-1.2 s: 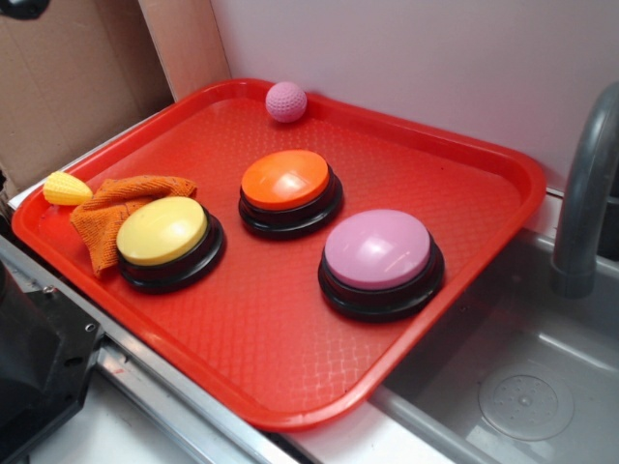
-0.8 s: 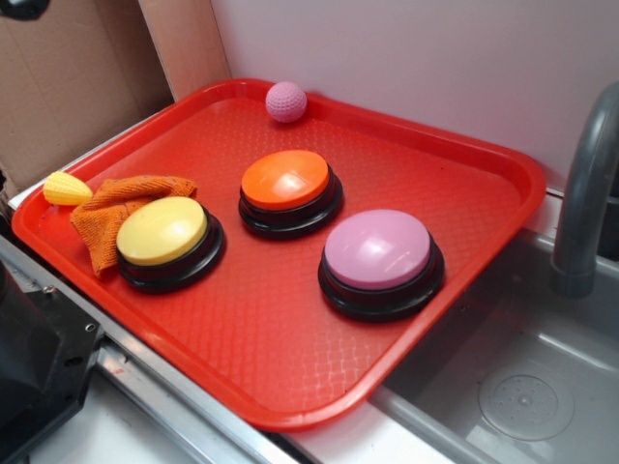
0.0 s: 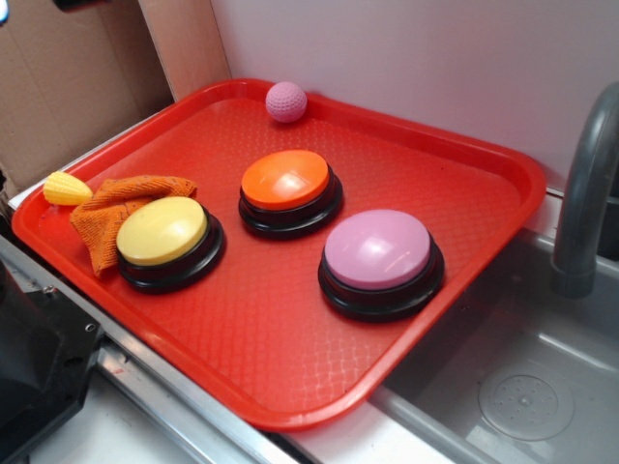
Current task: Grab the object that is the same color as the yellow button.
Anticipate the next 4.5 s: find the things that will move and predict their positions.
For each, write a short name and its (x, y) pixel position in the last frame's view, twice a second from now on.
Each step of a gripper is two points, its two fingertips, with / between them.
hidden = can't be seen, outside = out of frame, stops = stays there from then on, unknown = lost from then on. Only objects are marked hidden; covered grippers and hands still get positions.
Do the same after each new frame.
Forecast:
yellow toy corn: (66, 189) (66, 189) (66, 189) (66, 189) (66, 189) (69, 187) (75, 182) (79, 179) (77, 133) (94, 104)
robot's right gripper: (3, 31)/(87, 14) (12, 69)/(95, 40) (26, 117)/(95, 91) (40, 160)/(99, 132) (49, 189)/(103, 162) (52, 198)/(104, 168) (56, 202)/(101, 176) (63, 201)/(99, 180) (63, 150)/(109, 135) (89, 111)/(138, 106)

